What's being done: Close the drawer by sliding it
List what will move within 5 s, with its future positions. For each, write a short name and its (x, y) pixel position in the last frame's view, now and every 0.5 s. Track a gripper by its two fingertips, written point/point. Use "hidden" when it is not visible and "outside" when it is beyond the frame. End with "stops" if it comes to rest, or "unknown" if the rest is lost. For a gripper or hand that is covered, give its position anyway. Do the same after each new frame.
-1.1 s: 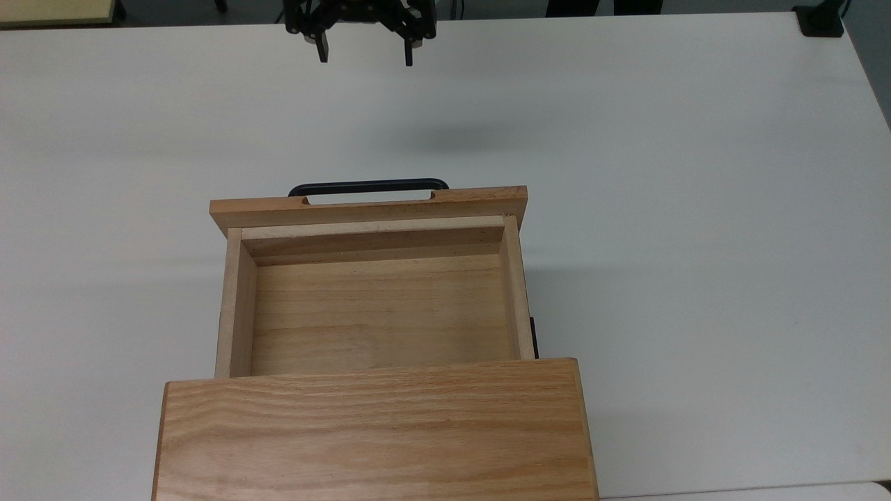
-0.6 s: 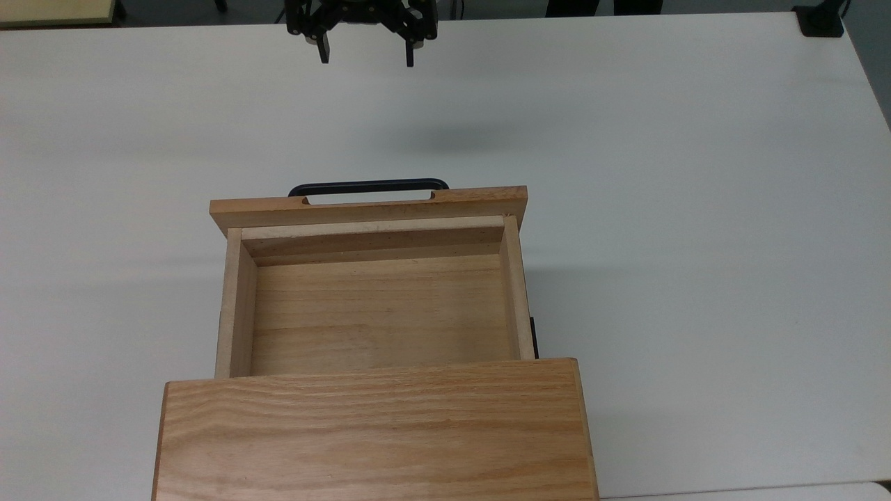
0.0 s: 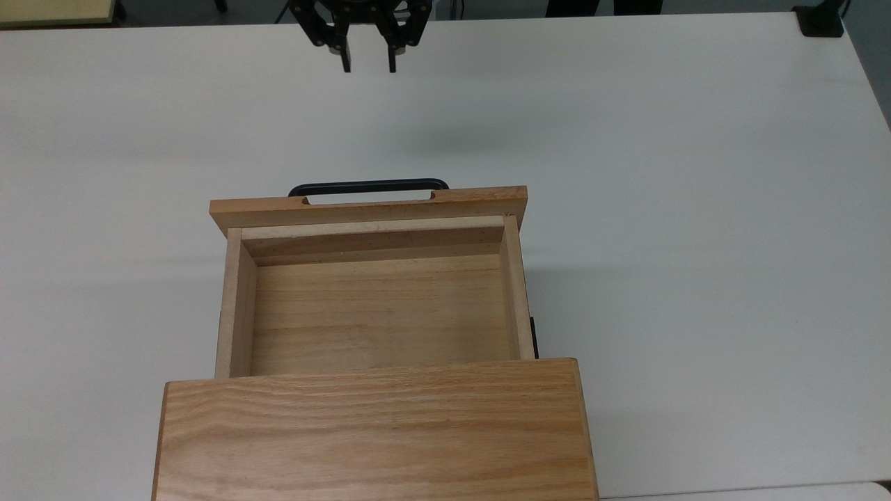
wooden drawer with black handle: (373, 292) (373, 292) (373, 292) (373, 295) (374, 322) (375, 388) (376, 448) (377, 466) stops
gripper: (352, 68)/(395, 68) (379, 77)/(382, 77) (385, 105)/(387, 105) (380, 172)/(383, 172) (377, 226)/(380, 226) (358, 286)/(361, 286) (344, 361)/(348, 361) (343, 374)/(347, 374) (342, 383)/(346, 383) (340, 331)/(343, 331) (360, 167)/(363, 167)

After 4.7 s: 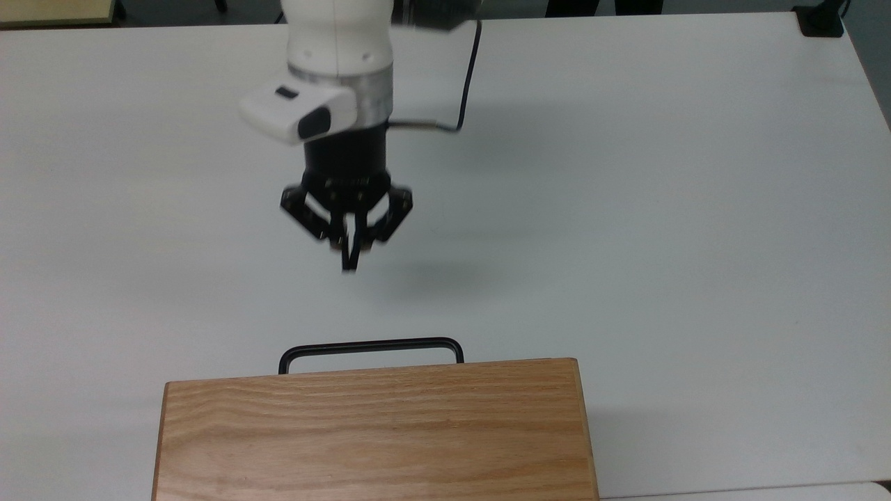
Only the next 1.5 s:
gripper: (350, 274)/(353, 274) (360, 90)/(363, 90) (348, 38)/(378, 38) (330, 42)/(409, 41)

